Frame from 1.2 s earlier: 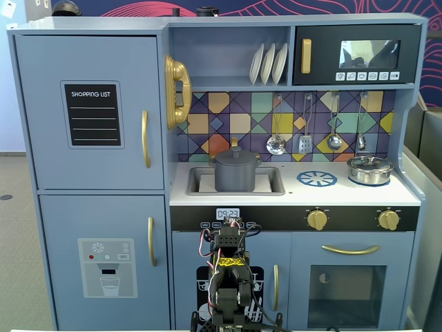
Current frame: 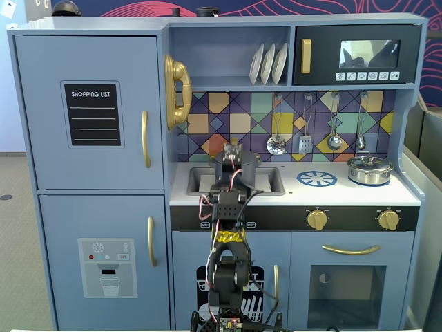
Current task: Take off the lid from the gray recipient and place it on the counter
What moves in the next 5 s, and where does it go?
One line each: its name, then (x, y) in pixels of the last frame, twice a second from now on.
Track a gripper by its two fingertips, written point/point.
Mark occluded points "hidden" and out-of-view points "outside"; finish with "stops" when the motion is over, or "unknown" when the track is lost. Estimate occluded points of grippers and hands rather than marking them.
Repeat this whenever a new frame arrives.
gray pot lid: (235, 156) (235, 156) (235, 156) (235, 156) (236, 150) (271, 160) (307, 170) (309, 179) (310, 186) stops
black robot gripper: (230, 166)/(235, 166) (231, 158)/(244, 159) (232, 152)/(248, 153) (232, 150)/(240, 150) (233, 144)/(240, 144) (267, 154)/(275, 155) (302, 165)/(309, 167) (305, 173)/(315, 176) (302, 178)/(315, 181) (274, 165)/(286, 167) (259, 189)/(269, 191)

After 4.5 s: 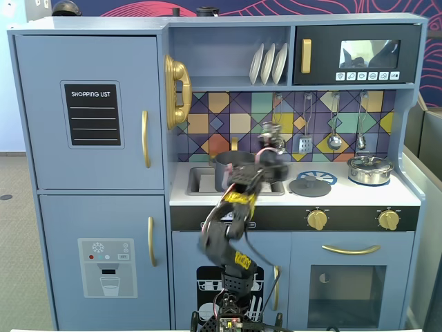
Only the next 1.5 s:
black robot gripper: (274, 165)/(286, 167) (259, 189)/(269, 191) (244, 214)/(251, 215) (230, 239)/(234, 239)

